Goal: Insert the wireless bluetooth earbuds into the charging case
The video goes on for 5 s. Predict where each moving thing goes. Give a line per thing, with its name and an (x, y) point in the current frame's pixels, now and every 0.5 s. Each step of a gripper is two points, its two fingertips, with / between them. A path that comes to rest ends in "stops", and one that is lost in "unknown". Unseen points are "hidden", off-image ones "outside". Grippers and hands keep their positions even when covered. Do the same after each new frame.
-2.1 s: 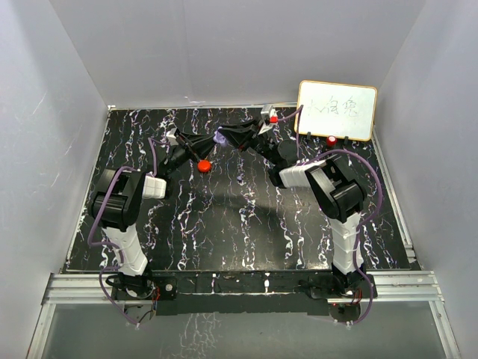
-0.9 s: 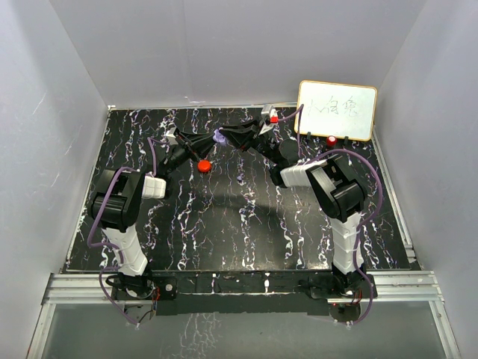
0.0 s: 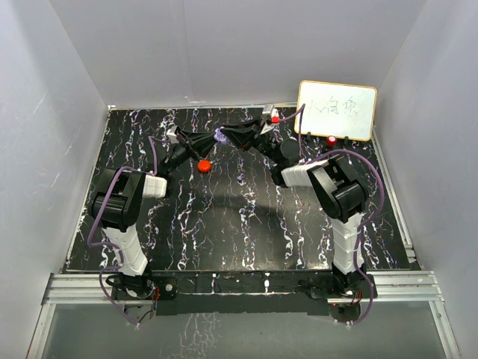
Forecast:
purple charging case: (221, 136) (220, 136) (220, 135) (220, 134) (221, 137) (223, 144) (226, 150) stops
purple earbud: (222, 129) (222, 130) (223, 130) (223, 130) (224, 134) (226, 141) (228, 148) stops
robot's left gripper: (217, 136)/(216, 133) (217, 135)/(215, 132) (217, 133)/(215, 131) (217, 133)/(215, 130) (216, 130)/(214, 128) (219, 135)/(217, 132) (223, 151)/(222, 149) stops
robot's right gripper: (222, 128)/(222, 126) (223, 129)/(223, 127) (223, 129)/(224, 127) (224, 130)/(225, 128) (222, 132)/(225, 127) (236, 128)/(240, 121) (249, 132)/(262, 119) (242, 156)/(256, 146) (234, 160)/(249, 151) (232, 159)/(247, 150) (230, 157)/(245, 147)

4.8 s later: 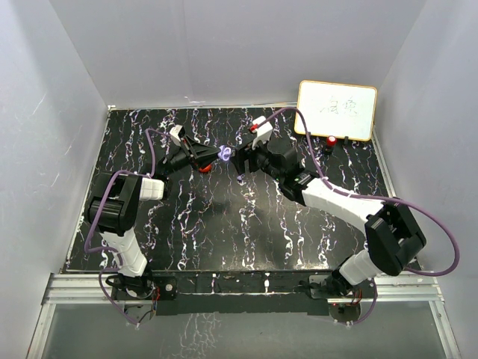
robot's left gripper: (221, 152)/(220, 150) (221, 152)/(220, 150) (221, 152)/(220, 150) (221, 153)/(221, 151) (222, 155)/(221, 152) (222, 155)/(221, 153) (222, 155)/(221, 153) (222, 155)/(221, 153) (222, 155)/(221, 153) (222, 155)/(221, 153) (213, 158)/(212, 156)
robot's right gripper: (230, 157)/(246, 148) (229, 157)/(244, 148) (227, 157)/(242, 148) (227, 156)/(242, 147) (227, 156)/(241, 147) (226, 155)/(241, 146) (225, 154)/(240, 145) (225, 154)/(240, 145) (225, 152)/(240, 143) (225, 142)/(241, 134) (243, 140)/(261, 135)

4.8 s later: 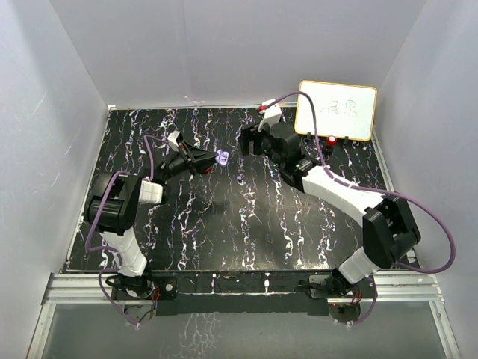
purple charging case: (222, 158) (214, 159) (208, 160) (206, 159) (204, 158) stops
purple earbud: (225, 155) (216, 157) (211, 158) (208, 156) (206, 156) stops
robot's left gripper: (218, 156)/(218, 154) (210, 159)/(209, 157) (205, 160)/(204, 158) (202, 158)/(201, 155) (200, 158)/(199, 156) stops
robot's right gripper: (239, 138)/(256, 131) (239, 165)/(255, 159) (234, 179)/(247, 174) (230, 183)/(243, 178) (222, 183)/(235, 178) (219, 182)/(232, 176) (224, 174)/(234, 169) (229, 177)/(235, 174) (230, 178)/(235, 176) (231, 177)/(234, 176) (233, 175)/(233, 175)

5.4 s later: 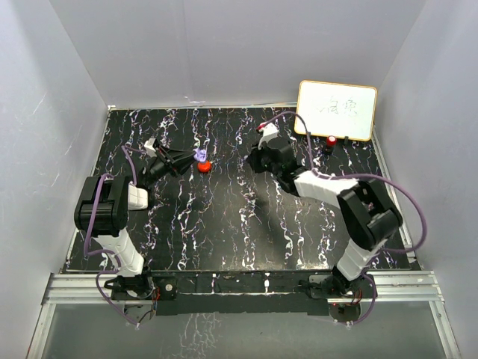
purple charging case: (200, 155) (211, 151) (224, 152) (227, 152) stops
purple earbud: (202, 153) (214, 148) (227, 150) (230, 150) stops
purple earbud: (246, 158) (242, 144) (237, 145) (232, 150) stops
robot's left gripper: (197, 155)/(196, 153) (212, 152)/(210, 149) (221, 151)/(220, 148) (225, 152)/(224, 149) stops
robot's right gripper: (246, 159)/(247, 159) (244, 149)/(245, 149) (237, 148)/(237, 147) (231, 149)/(232, 149) stops

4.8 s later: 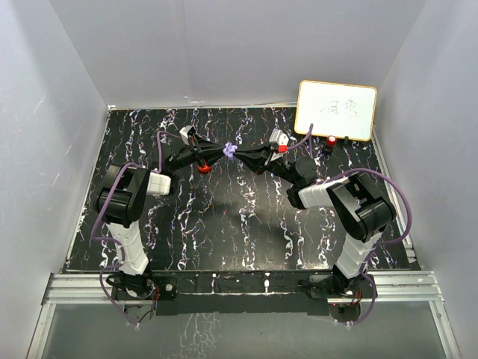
robot's right gripper: (234, 152)/(234, 152) (234, 152)/(234, 152) (234, 151)/(234, 151) (234, 151)/(234, 151) (233, 150)/(234, 150) (234, 150)/(234, 150) (234, 150)/(234, 150) (234, 149)/(234, 149) (234, 150)/(235, 148) (235, 150)/(238, 143) (242, 143)/(253, 135)

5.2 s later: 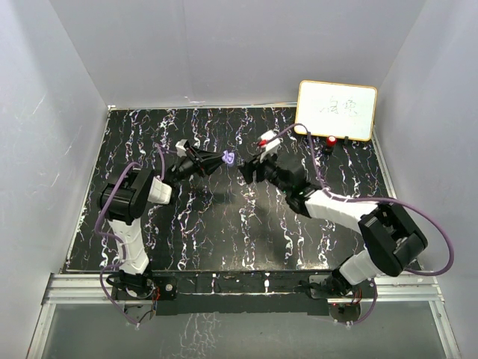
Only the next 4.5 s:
purple charging case: (229, 158) (228, 156) (230, 158) (230, 160) (229, 161) (232, 166) (236, 171) (240, 169) stops
robot's left gripper: (225, 157)/(225, 155) (224, 156)/(223, 153) (227, 158)/(226, 156) (227, 161)/(226, 159) (227, 162)/(226, 159) (230, 168)/(230, 166) (230, 171)/(231, 170) (236, 168)/(242, 159) (212, 155)/(229, 146) (154, 164)/(176, 152)
robot's right gripper: (238, 165)/(251, 157) (236, 180)/(251, 169) (226, 172)/(242, 161) (227, 167)/(245, 157) (232, 162)/(251, 153) (251, 157)/(276, 150) (263, 152)/(288, 148) (262, 156)/(285, 151) (261, 158)/(285, 152) (271, 158)/(294, 157)

